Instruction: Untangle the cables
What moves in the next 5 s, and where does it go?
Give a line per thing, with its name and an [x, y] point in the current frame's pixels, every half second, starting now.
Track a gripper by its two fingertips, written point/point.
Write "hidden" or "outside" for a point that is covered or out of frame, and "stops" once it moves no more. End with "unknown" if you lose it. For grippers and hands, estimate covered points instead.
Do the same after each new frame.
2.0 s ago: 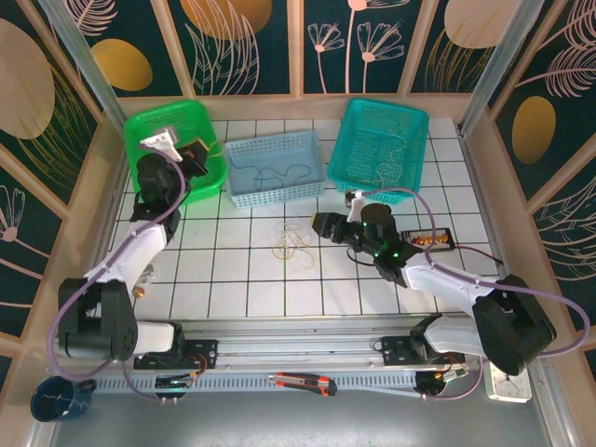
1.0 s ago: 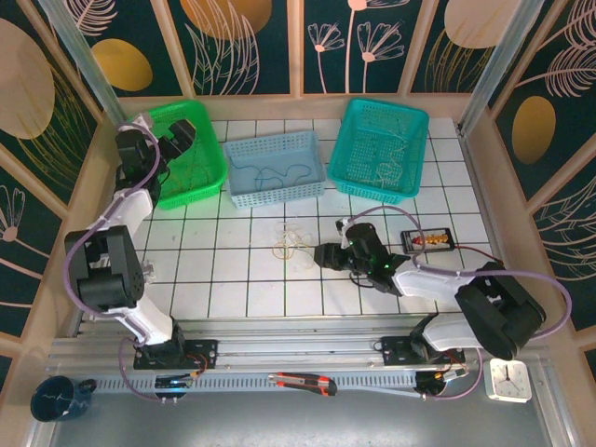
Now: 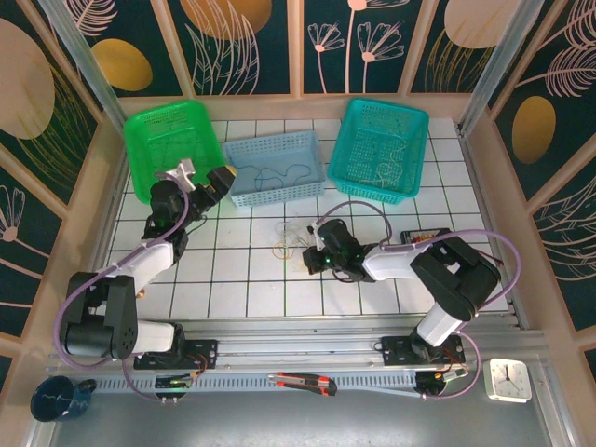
yellow cable: [301, 250] [298, 233] [295, 220] [293, 217] [294, 215] [295, 213] [295, 213] [291, 215] [287, 213] [285, 207] [281, 197]
robot's left gripper: [220, 183]/[233, 170] [235, 203]/[246, 189] [264, 206]/[268, 194] [287, 199]/[285, 187] [293, 199]/[289, 187] [287, 209]/[287, 198] [291, 203]/[289, 194] [295, 204]/[293, 194] [292, 202]/[293, 193] [291, 201]/[293, 194] [290, 195]/[290, 194]
robot's right gripper: [306, 256]/[306, 256] [296, 231]/[297, 231] [300, 216]/[300, 215] [297, 213]/[297, 213] [296, 214]/[296, 214] [301, 208]/[301, 208] [301, 210]/[301, 210] [290, 221]/[290, 221] [285, 230]/[285, 229] [288, 236]/[288, 236] [291, 241]/[291, 241]

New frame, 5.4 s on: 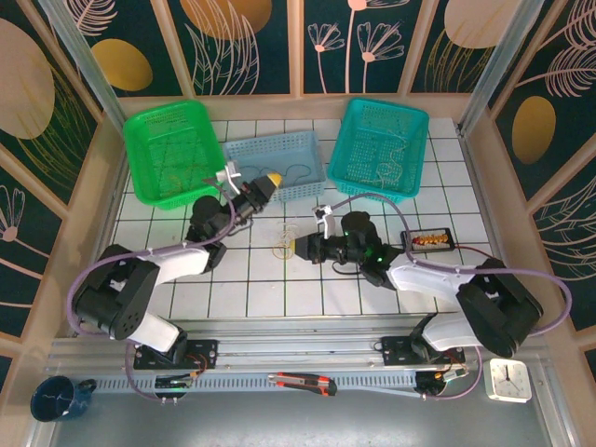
yellow cable: [277, 189] [227, 150] [190, 148] [186, 160] [186, 162] stops
yellow cable: [288, 248] [288, 248] [288, 248] [288, 248] [288, 248] [288, 248] [288, 248] [288, 248] [287, 245] [285, 234] [286, 226]
robot's left gripper: [280, 177]/[280, 177] [221, 126]/[221, 126] [180, 134]/[180, 134] [166, 142]/[187, 128] [169, 136]/[191, 121] [221, 173]/[240, 165] [235, 215]/[253, 205] [235, 213]/[253, 203] [235, 212]/[254, 202] [241, 213]/[258, 205] [254, 213]/[267, 207]
robot's right gripper: [291, 244]/[294, 243] [292, 248]/[299, 247] [310, 233]/[320, 232] [321, 229]/[332, 230] [319, 237]/[330, 238] [308, 249]/[319, 249] [292, 253]/[302, 253] [287, 252]/[297, 252] [289, 252]/[289, 252] [288, 231]/[288, 231] [293, 226]/[293, 226]

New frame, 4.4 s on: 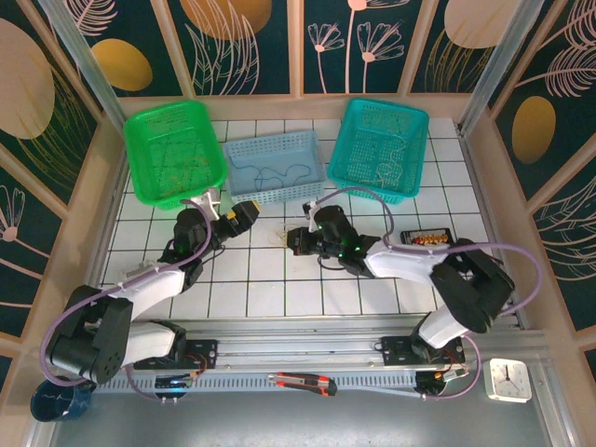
yellow cable: [285, 236] [286, 226] [286, 226] [285, 226] [284, 225] [283, 226] [288, 218] [293, 200] [297, 193] [295, 185] [294, 183]
robot's left gripper: [239, 213]/[257, 204] [250, 213]/[263, 206] [267, 222]/[279, 217] [273, 227]/[280, 224] [279, 223]/[282, 222] [281, 218]/[282, 217] [283, 213]/[284, 213] [274, 213]/[278, 211] [277, 216]/[287, 211] [287, 206]/[291, 199] [293, 192]/[292, 185]
robot's right gripper: [287, 238]/[287, 238] [292, 226]/[292, 226] [293, 225]/[293, 225] [292, 225]/[293, 225] [289, 226]/[289, 226] [284, 229]/[284, 229] [290, 226]/[290, 226] [294, 213]/[295, 213] [305, 200]/[305, 200] [304, 193]/[304, 193] [300, 195]/[300, 195]

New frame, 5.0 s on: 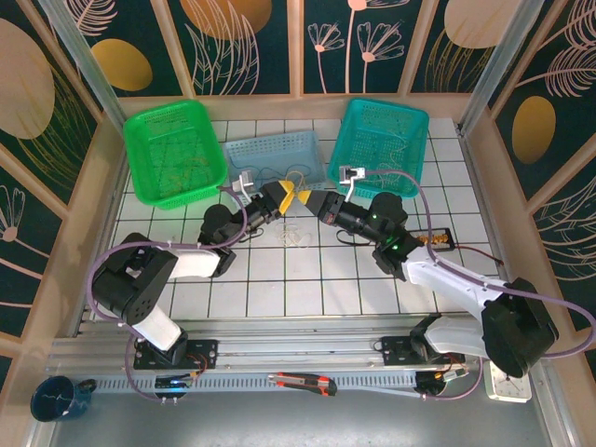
yellow cable: [294, 183] [294, 186] [295, 199] [296, 216] [277, 190] [202, 146] [178, 156] [194, 169] stops
robot's left gripper: [293, 192]/[293, 184] [302, 194]/[302, 188] [301, 191]/[301, 191] [295, 210]/[295, 210] [279, 194]/[279, 194] [193, 151]/[194, 151] [163, 150]/[167, 144] [153, 141]/[166, 120] [202, 173]/[215, 158] [207, 196]/[217, 180] [208, 198]/[218, 182]
robot's right gripper: [300, 195]/[300, 195] [300, 195]/[300, 195] [304, 192]/[304, 192] [334, 172]/[334, 172] [330, 191]/[333, 194] [334, 199]/[340, 203] [326, 220]/[337, 224] [319, 228]/[337, 231] [296, 227]/[313, 223] [292, 230]/[303, 226] [298, 225]/[298, 225]

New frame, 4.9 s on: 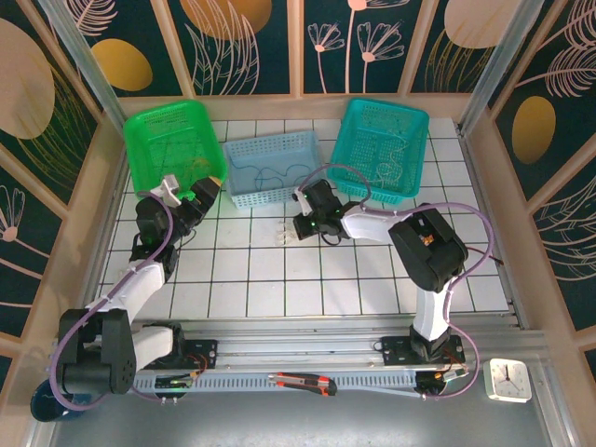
white cable: [292, 235] [297, 237] [302, 240] [312, 238] [317, 240] [311, 224] [308, 219] stops
robot's left gripper: [208, 197]/[218, 181] [223, 207]/[234, 192] [239, 218]/[250, 204] [269, 232]/[287, 226] [280, 233]/[296, 229] [289, 223]/[299, 215] [290, 222]/[298, 215] [284, 220]/[294, 218] [286, 216]/[296, 218] [291, 217]/[300, 220] [297, 217]/[297, 217]
robot's right gripper: [298, 225]/[298, 225] [301, 221]/[301, 221] [308, 233]/[308, 233] [322, 229]/[322, 229] [330, 235]/[330, 235] [321, 220]/[321, 220] [318, 213]/[318, 213] stops

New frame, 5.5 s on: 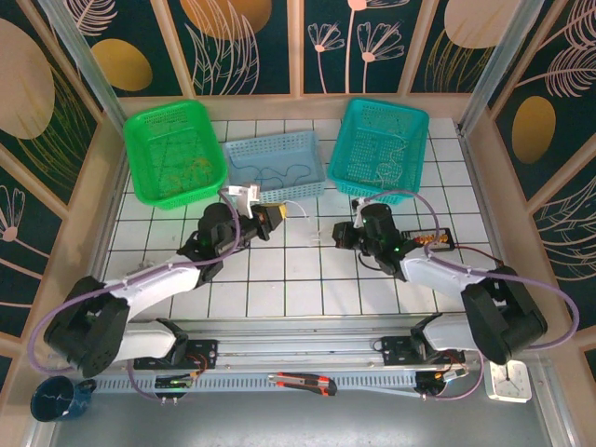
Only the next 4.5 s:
white cable: [308, 225] [304, 224] [303, 218] [301, 211] [291, 201] [291, 194] [293, 190] [292, 180] [292, 166] [292, 152]
robot's left gripper: [283, 207]/[284, 207] [267, 178]/[267, 178] [267, 167]/[267, 167] [270, 161]/[270, 161] [273, 160]/[273, 160] [276, 157]/[276, 157] [278, 150]/[278, 150] [278, 144]/[278, 144] [273, 111]/[273, 111] [271, 98]/[271, 98]
robot's right gripper: [334, 229]/[334, 229] [330, 240]/[330, 240] [327, 243]/[329, 244] [324, 244]/[333, 245] [319, 233]/[334, 235] [318, 221]/[333, 220] [299, 206]/[315, 202] [287, 193]/[302, 190] [297, 216]/[302, 215] [298, 233]/[308, 232]

